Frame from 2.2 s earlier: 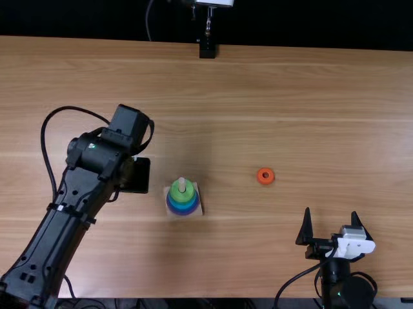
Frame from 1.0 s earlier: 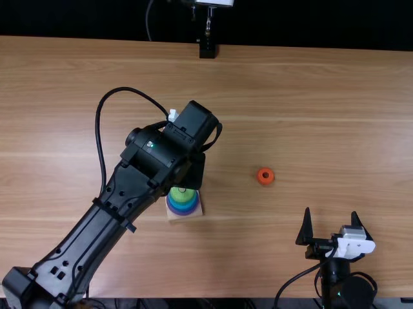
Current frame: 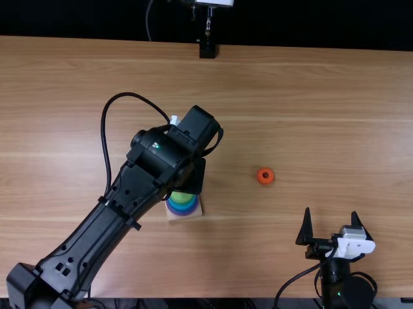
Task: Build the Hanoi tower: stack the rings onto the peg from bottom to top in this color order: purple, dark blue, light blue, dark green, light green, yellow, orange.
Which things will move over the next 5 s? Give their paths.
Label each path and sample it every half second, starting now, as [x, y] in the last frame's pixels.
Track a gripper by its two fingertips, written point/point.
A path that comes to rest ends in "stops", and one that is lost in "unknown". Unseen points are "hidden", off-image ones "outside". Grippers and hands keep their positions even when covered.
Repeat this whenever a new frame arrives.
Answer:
robot's left gripper: [168, 176]/[192, 179] [165, 174]/[197, 178] [150, 129]/[191, 127] [85, 137]/[132, 142] [63, 189]/[110, 194] [60, 204]/[105, 206] stops
robot's right gripper: [308, 208]/[352, 211] [308, 208]/[352, 211] [308, 208]/[352, 211] [308, 208]/[352, 211] [308, 208]/[352, 211] [308, 208]/[352, 211] [308, 208]/[352, 211] [308, 208]/[352, 211] [308, 208]/[352, 211] [319, 200]/[367, 203] [318, 155]/[369, 153]

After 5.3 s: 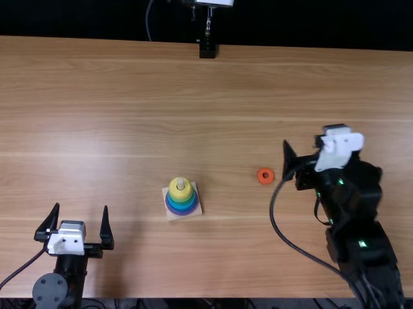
orange ring: [265, 176] [265, 176] [265, 176] hidden hidden hidden hidden hidden [185, 179] [184, 179] hidden
robot's right gripper: [283, 140]/[329, 132] [261, 168]/[298, 159] [255, 174]/[290, 165] [244, 178]/[277, 167] [245, 179]/[274, 170] [252, 175]/[267, 170] [241, 171]/[258, 164] [212, 171]/[229, 160] [183, 180]/[198, 165] [174, 188]/[189, 172] [170, 187]/[185, 172]

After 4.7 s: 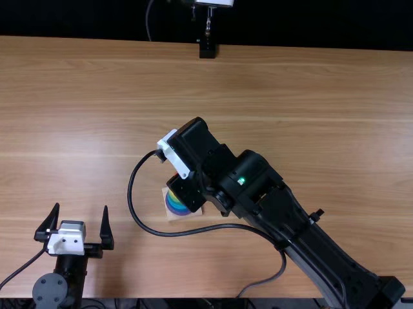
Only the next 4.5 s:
robot's right gripper: [173, 187]/[188, 171] [170, 187]/[185, 172] [169, 188]/[183, 174] [164, 191]/[186, 169] [206, 127]/[245, 106] [324, 101]/[380, 102] [336, 189]/[387, 198] [319, 207]/[363, 215] stops

